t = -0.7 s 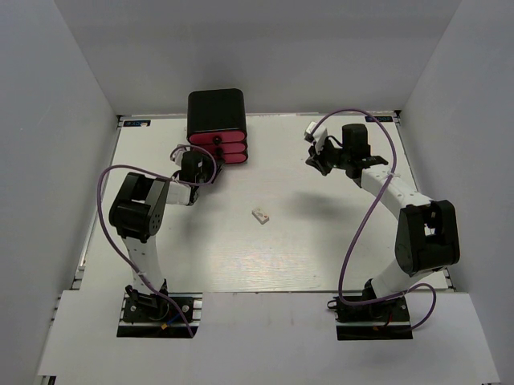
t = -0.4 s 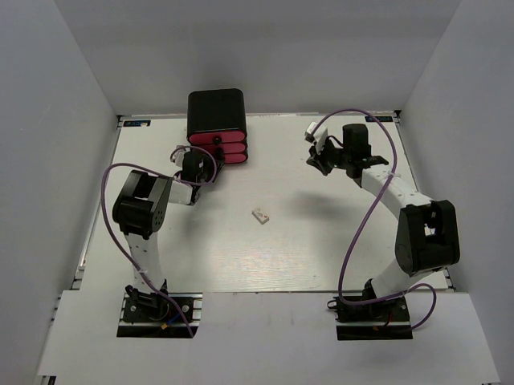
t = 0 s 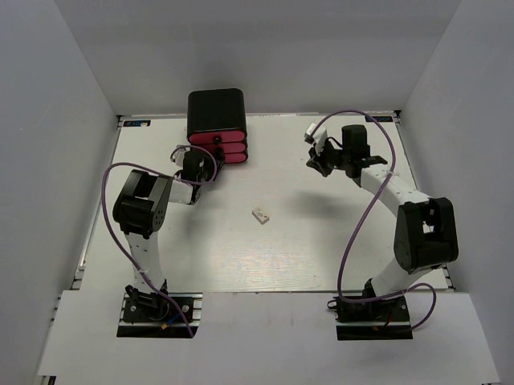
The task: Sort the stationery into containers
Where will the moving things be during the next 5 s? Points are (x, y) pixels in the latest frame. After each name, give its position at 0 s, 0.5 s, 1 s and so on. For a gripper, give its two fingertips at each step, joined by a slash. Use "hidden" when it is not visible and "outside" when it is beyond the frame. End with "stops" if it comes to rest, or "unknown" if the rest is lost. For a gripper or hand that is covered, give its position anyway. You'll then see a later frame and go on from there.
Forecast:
small white eraser: (260, 216) (260, 216) (260, 216) hidden hidden hidden hidden hidden hidden (232, 168) (232, 168)
pink drawer with black knob: (220, 151) (220, 161) (219, 167) stops
robot's left gripper: (219, 164)/(222, 158) (218, 181)/(221, 174) (212, 187)/(220, 174) (196, 188)/(210, 178) (180, 206)/(194, 195) (176, 215)/(190, 203) (180, 219)/(193, 207) (183, 219)/(196, 206) (186, 217)/(198, 204) (202, 210)/(202, 210) (215, 185)/(215, 185)
robot's right gripper: (307, 163)/(307, 163) (298, 193)/(301, 170) (267, 227)/(265, 215) (258, 218)/(267, 207) (257, 220)/(265, 213) (256, 218)/(261, 212) (227, 170)/(228, 162) (231, 170)/(231, 163) (232, 168)/(232, 156) (236, 152)/(236, 152) (277, 164)/(277, 164)

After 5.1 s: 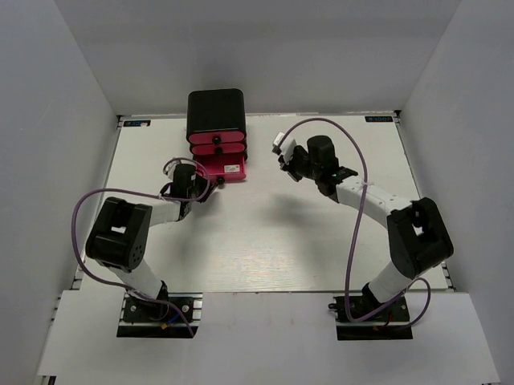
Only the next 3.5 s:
pink drawer with black knob: (220, 168) (220, 167) (221, 156) (221, 151) stops
robot's left gripper: (216, 184)/(216, 184) (217, 185)/(217, 184) (216, 181)/(221, 172) (215, 178)/(222, 166) (216, 177)/(218, 172) (215, 177)/(220, 167) (216, 184)/(216, 183) (202, 188)/(218, 177)
robot's right gripper: (281, 164)/(281, 164) (288, 158)/(288, 158) (291, 158)/(291, 158) (292, 158)/(292, 158) (294, 158)/(294, 158) (296, 159)/(296, 159) (290, 170)/(301, 156) (290, 175)/(307, 159)

